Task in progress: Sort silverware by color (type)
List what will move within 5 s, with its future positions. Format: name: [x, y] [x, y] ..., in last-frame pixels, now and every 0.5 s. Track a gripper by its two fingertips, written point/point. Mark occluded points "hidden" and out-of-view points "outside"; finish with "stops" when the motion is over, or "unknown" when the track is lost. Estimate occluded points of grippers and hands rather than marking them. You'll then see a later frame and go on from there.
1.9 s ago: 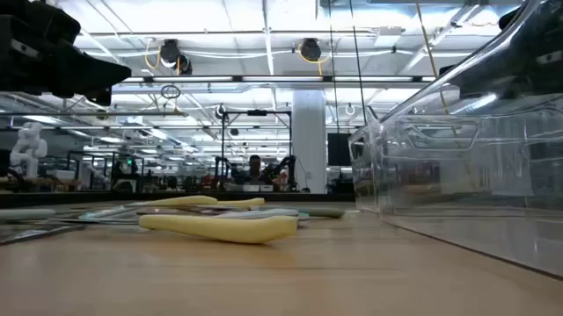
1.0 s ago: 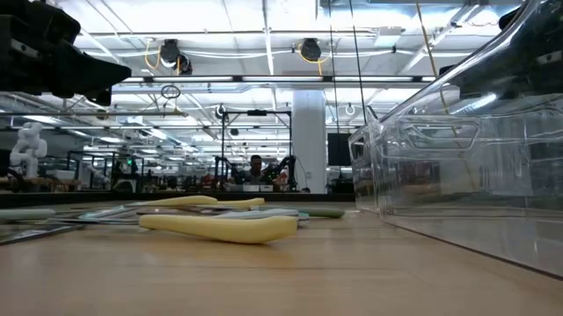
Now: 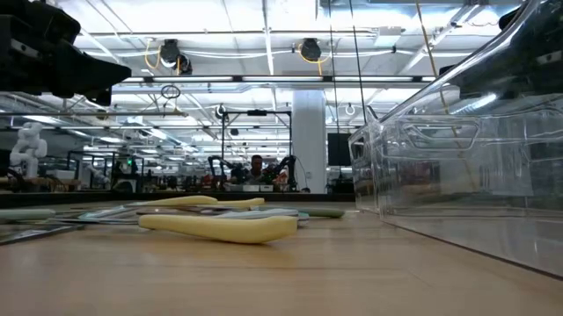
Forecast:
robot's right gripper: [439, 86]/[439, 86] [439, 86]/[439, 86] [439, 86]/[439, 86] [439, 86]/[439, 86] [439, 86]/[439, 86] [439, 86]/[439, 86] [439, 85]/[439, 85] [439, 62]/[439, 62] outside outside [371, 33]/[371, 33]

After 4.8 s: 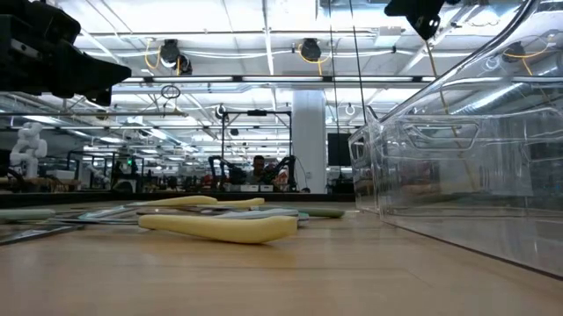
yellow-handled knife: [165, 203] [165, 203] [165, 203] [165, 203] [165, 203] [165, 203] [166, 202] [167, 202] [178, 185] [192, 163] [216, 120]
robot's left gripper: [128, 73]/[128, 73] [135, 52]/[135, 52] [145, 9]/[145, 8] [189, 91]/[188, 91] [205, 137]/[203, 137] [209, 181]/[204, 183] [206, 192]/[201, 194] [202, 207]/[198, 209] [198, 208]/[195, 209] [216, 182]/[212, 182] [257, 114]/[252, 113]
robot's right gripper: [381, 17]/[381, 17] [346, 36]/[346, 36] [354, 28]/[354, 28] [336, 1]/[336, 1] outside outside outside outside outside outside [380, 65]/[380, 65]

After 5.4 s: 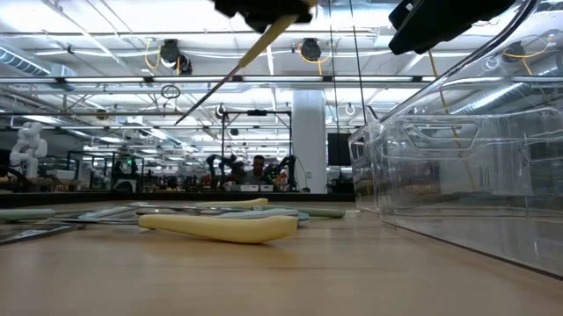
yellow-handled knife: [246, 59] [266, 18] [259, 8] [252, 4] [264, 5] [277, 5] [290, 4] [328, 4] [377, 8] [410, 16] [415, 11]
robot's left gripper: [310, 16]/[306, 11] outside outside outside outside outside outside outside [286, 7]/outside [278, 31]/[274, 20] [278, 29]/[274, 17]
robot's right gripper: [383, 70]/[383, 70] [353, 61]/[353, 61] [327, 9]/[327, 9] outside outside outside outside outside outside outside outside

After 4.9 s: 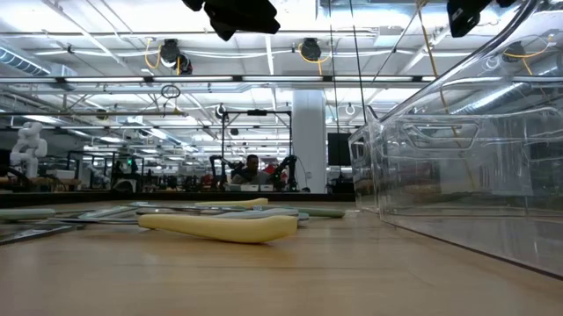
robot's left gripper: [278, 29]/[274, 17] [279, 26]/[275, 13] [274, 20]/[269, 5] [275, 20]/[270, 6] [278, 14]/outside [279, 14]/outside [279, 15]/[275, 1] [285, 10]/outside stops

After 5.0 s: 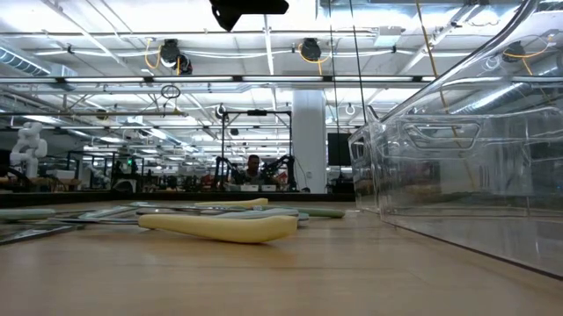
yellow-handled knife: [216, 205] [216, 205] [216, 205] [216, 205] [216, 205] [216, 205] [216, 205] [216, 205] [216, 205] [219, 204] [223, 165]
robot's left gripper: [287, 8]/outside [287, 7]/outside [287, 7]/outside [287, 8]/outside [287, 8]/outside [257, 56]/[251, 51] [237, 142]/[238, 143] [250, 156]/[252, 161] [257, 197]/[260, 207] [255, 220]/[257, 223] [255, 204]/[256, 206]
robot's right gripper: outside outside outside outside outside [552, 12]/[542, 30] outside outside outside outside outside

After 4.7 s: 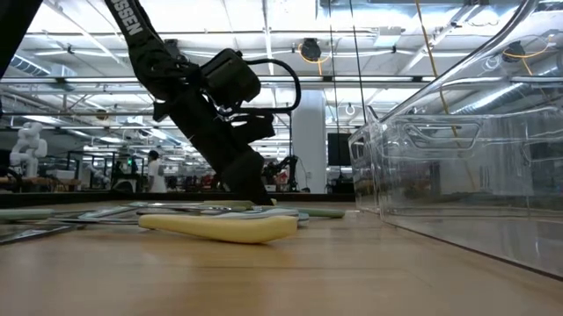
yellow-handled knife: [222, 204] [224, 139] [227, 74] [220, 17] [224, 4] [241, 2] [243, 2] [270, 10] [286, 103] [279, 188] [286, 233]
yellow-handled knife: [189, 226] [189, 226] [189, 226] [189, 226] [189, 226] [189, 226] [189, 226] [189, 226] [189, 226] [183, 228] [172, 231]
robot's left gripper: [257, 221]/[258, 224] [262, 176]/[264, 177] [292, 63]/[294, 58] outside outside outside outside outside outside outside [250, 58]/[240, 52]

